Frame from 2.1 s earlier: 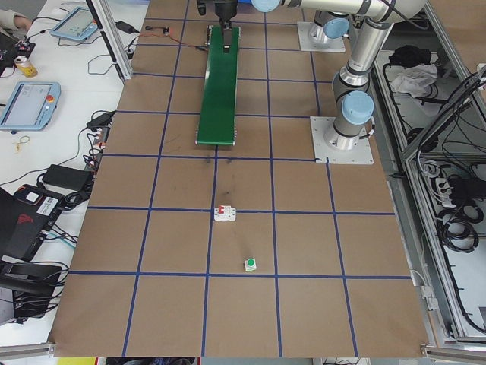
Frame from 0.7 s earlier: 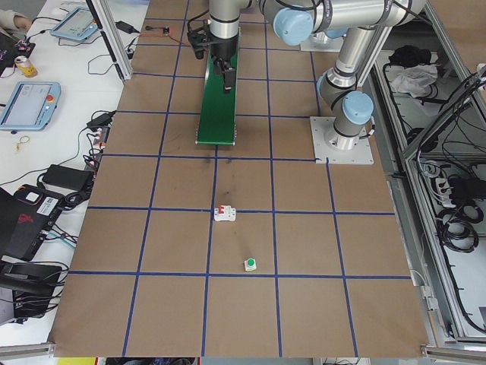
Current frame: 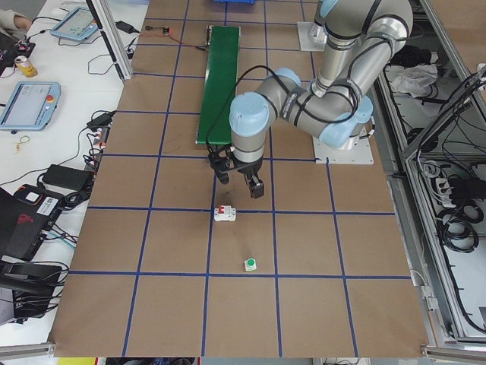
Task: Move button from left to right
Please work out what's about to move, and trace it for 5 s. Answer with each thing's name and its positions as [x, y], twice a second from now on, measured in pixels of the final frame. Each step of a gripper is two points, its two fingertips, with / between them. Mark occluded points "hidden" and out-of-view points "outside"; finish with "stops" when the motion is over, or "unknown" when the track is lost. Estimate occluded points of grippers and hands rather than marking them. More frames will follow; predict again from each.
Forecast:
green push button with white base: [250, 265] [250, 265] [250, 265] [250, 265] [250, 265] [250, 265] [250, 265] [242, 246] [229, 215] [217, 184] [214, 162]
left gripper: [258, 197]/[253, 187] [256, 226]/[252, 215] [253, 256]/[251, 243] [251, 276]/[250, 262] [250, 278]/[250, 263] [249, 278]/[250, 263] [248, 277]/[249, 264] [241, 255]/[241, 245] [230, 221]/[228, 214] [218, 187]/[215, 183] [217, 165]/[212, 161]

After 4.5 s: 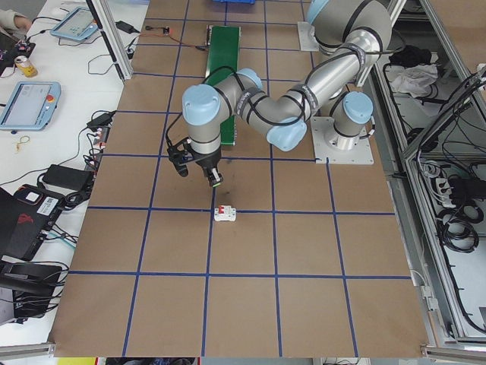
green push button with white base: [216, 182] [214, 160] [213, 139] [211, 119] [213, 120] [214, 121] hidden hidden hidden [218, 97] [219, 89]
left gripper: [217, 185]/[214, 180] [217, 163]/[212, 160] [216, 141]/[209, 139] [216, 120]/[207, 120] [217, 121]/[208, 121] [219, 122]/[210, 122] [222, 123]/[208, 122] [225, 123]/[205, 121] [220, 124]/[209, 117] [216, 111]/[216, 102] [218, 81]/[218, 73]
right gripper: outside outside outside outside outside outside outside outside outside [235, 13]/[234, 8] [231, 23]/[229, 17]

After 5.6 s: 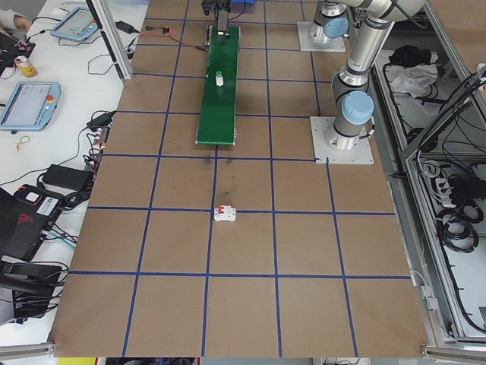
green push button with white base: [219, 78] [220, 71] [221, 63] [221, 56] [222, 50] [223, 44] [223, 40] hidden hidden hidden hidden

